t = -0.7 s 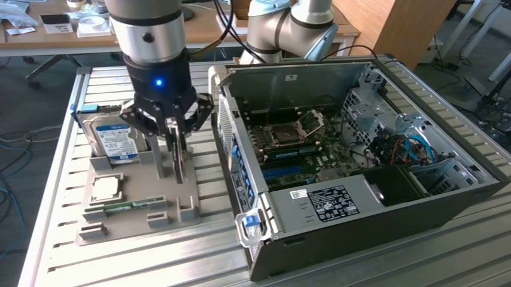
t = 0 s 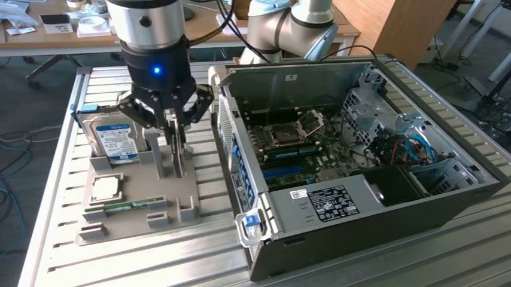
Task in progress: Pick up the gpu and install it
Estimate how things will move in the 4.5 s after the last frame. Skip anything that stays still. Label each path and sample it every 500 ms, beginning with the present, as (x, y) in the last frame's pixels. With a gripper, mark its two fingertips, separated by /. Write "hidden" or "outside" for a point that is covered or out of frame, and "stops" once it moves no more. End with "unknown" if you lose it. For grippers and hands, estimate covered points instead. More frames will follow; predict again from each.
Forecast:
graphics card: (176, 147) (176, 140) (175, 135) (175, 129) (174, 123) (174, 117) (173, 110) (173, 103) stops
gripper: (183, 142)/(172, 143) (182, 137)/(171, 138) (182, 131)/(171, 132) (181, 125)/(170, 127) (181, 120)/(170, 121) (181, 114)/(169, 115) (180, 108)/(168, 109) (180, 102)/(168, 103) (179, 97)/(167, 98) (179, 97)/(167, 98)

